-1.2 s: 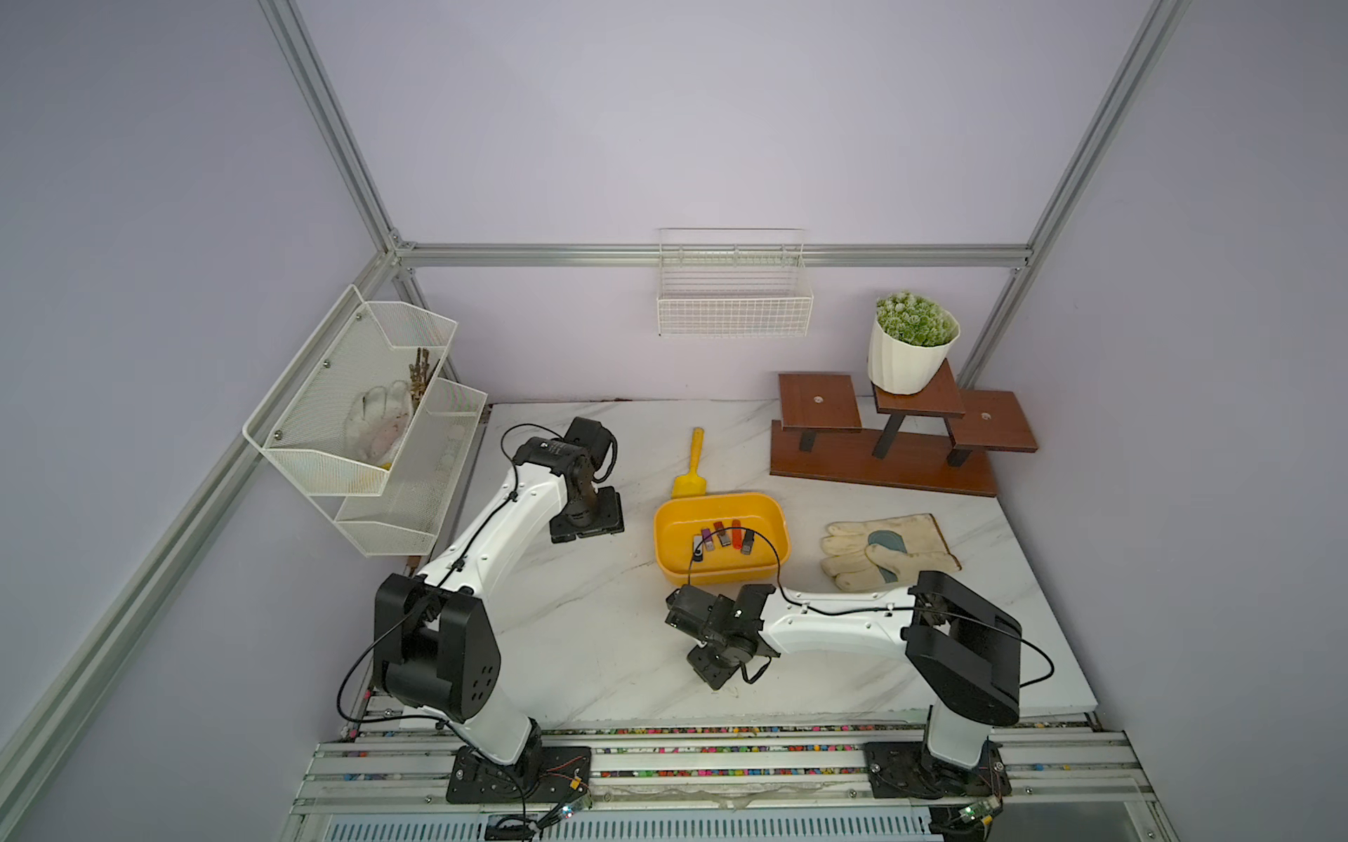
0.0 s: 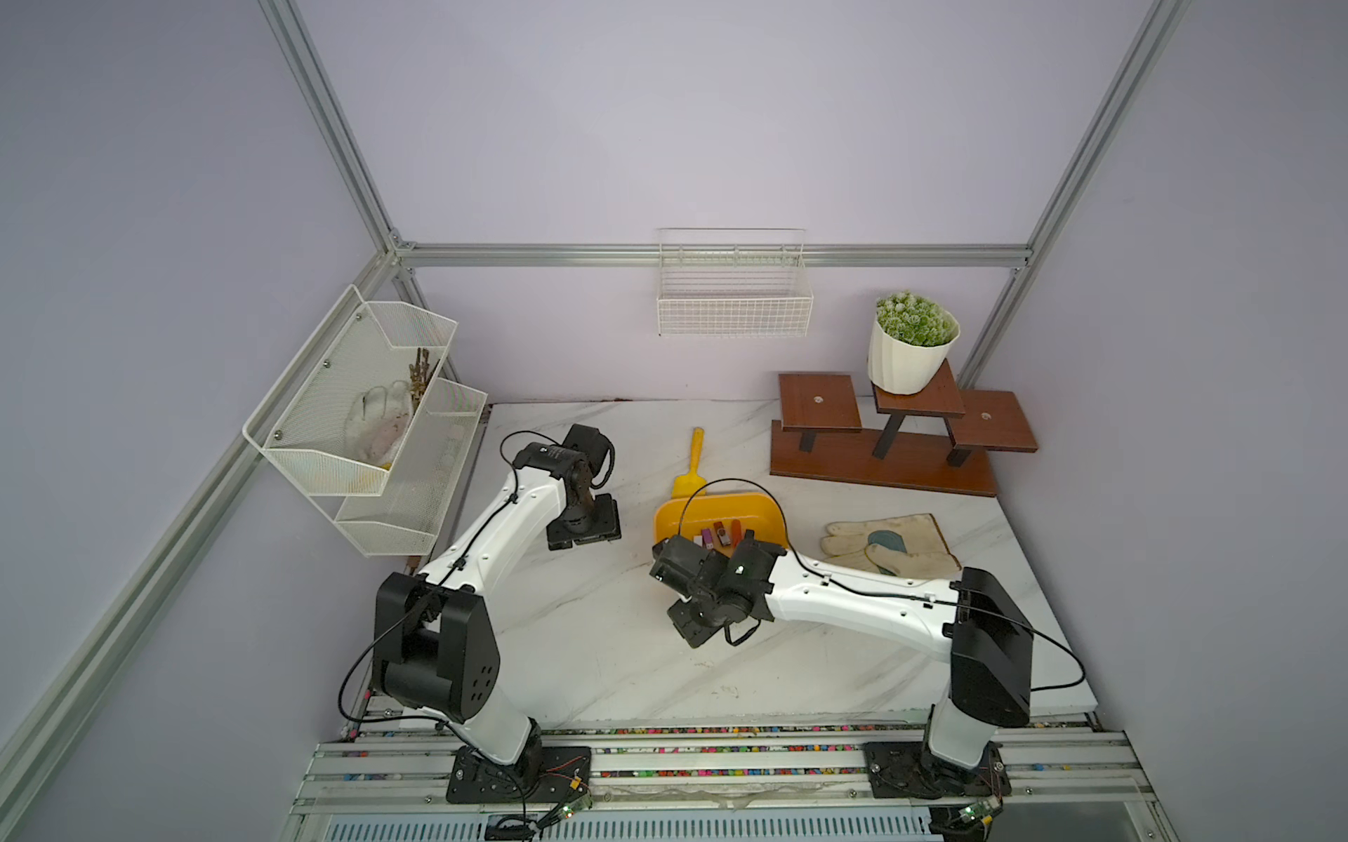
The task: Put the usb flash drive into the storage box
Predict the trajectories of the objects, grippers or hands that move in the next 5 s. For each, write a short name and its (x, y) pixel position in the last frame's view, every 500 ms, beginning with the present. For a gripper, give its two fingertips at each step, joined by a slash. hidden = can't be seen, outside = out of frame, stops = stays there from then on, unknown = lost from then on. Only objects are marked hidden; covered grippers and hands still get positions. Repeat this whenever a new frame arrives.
robot's left gripper: (574, 544)/(612, 537) (573, 542)/(610, 534) (573, 547)/(611, 538) (569, 550)/(607, 541) (568, 549)/(607, 540) (529, 534)/(583, 522) (483, 535)/(536, 518) (468, 558)/(521, 536) (496, 531)/(548, 519) stops
robot's right gripper: (688, 621)/(696, 615) (682, 526)/(690, 523) (673, 535)/(681, 532) (673, 547)/(681, 544) (667, 545)/(685, 539) (691, 492)/(723, 482) (823, 509)/(879, 511) (877, 517)/(935, 536) (883, 515)/(939, 533) (869, 519)/(926, 528) (867, 503)/(922, 513)

